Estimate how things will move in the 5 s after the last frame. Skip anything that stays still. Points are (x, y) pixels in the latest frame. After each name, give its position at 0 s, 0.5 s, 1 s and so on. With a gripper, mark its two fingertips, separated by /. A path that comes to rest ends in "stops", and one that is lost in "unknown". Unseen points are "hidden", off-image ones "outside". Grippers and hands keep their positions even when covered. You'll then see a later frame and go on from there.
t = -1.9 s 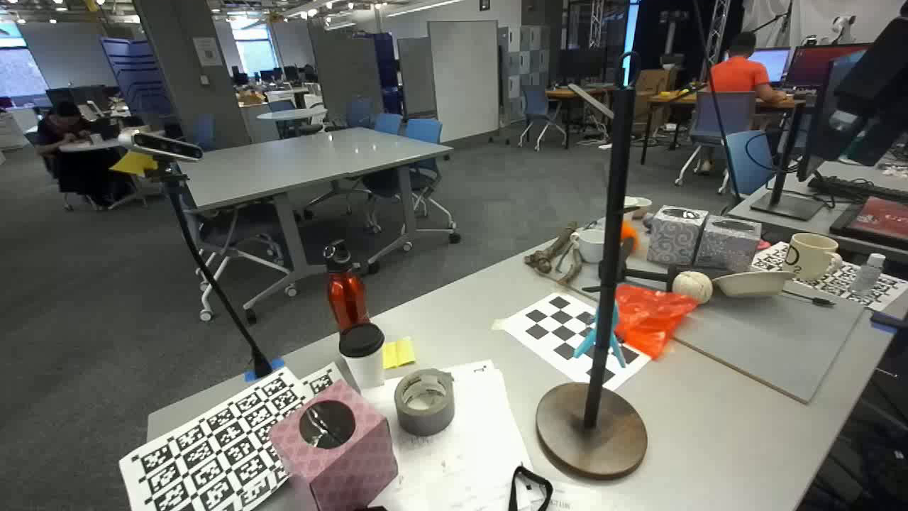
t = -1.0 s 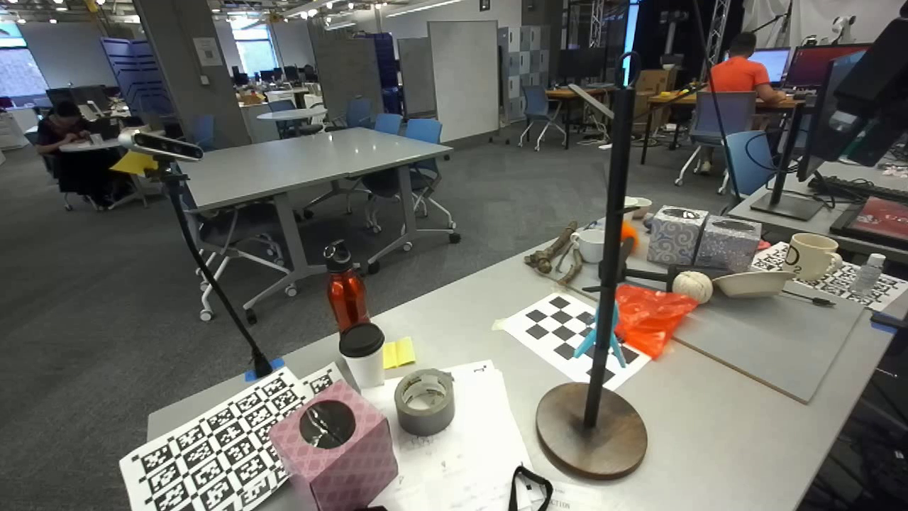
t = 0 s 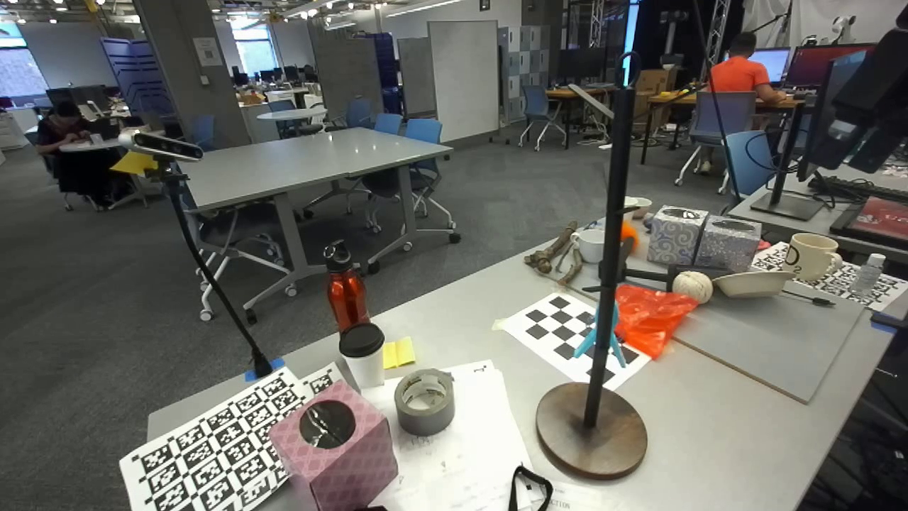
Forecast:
robot gripper: (804, 176)/(800, 166) (837, 229)/(829, 217) (859, 281)/(849, 265) (860, 295)/(851, 277) (833, 291)/(828, 275) (789, 289)/(788, 273) (754, 291)/(757, 275) (752, 313)/(756, 294) (747, 332)/(751, 311) (739, 327)/(742, 307) (716, 330)/(721, 309)

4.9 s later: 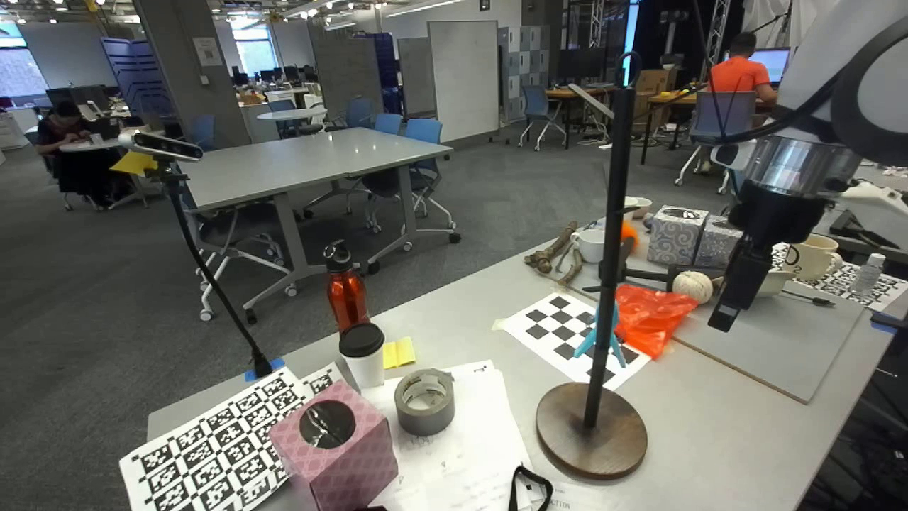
blue spring clamp: (602, 335) (602, 335) (602, 335) (602, 335) (602, 335) (602, 335) (601, 334) (600, 332) (594, 317) (595, 309) (602, 296)
robot gripper: (718, 328)/(724, 308) (701, 343)/(704, 312) (676, 348)/(681, 315) (654, 350)/(661, 316) (638, 348)/(648, 314) (622, 346)/(635, 312) (615, 345)/(626, 319) (609, 344)/(616, 326) (610, 335)/(614, 326) (610, 330)/(613, 324) (615, 318)/(618, 312)

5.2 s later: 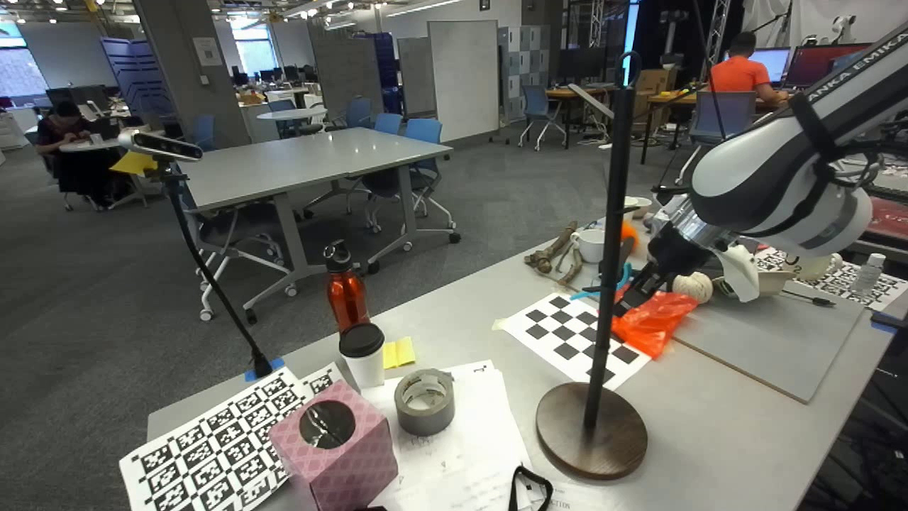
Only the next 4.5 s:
blue spring clamp: (606, 290) (621, 307) (637, 334) (642, 350) (646, 357) (650, 370) stops
robot gripper: (617, 312)/(620, 307) (632, 328)/(635, 323) (648, 356)/(651, 351) (656, 373)/(658, 367) (660, 375)/(663, 366) (660, 373)/(668, 350) (663, 363)/(673, 330) (674, 329)/(684, 299) (686, 295)/(695, 269) (692, 277)/(701, 253)

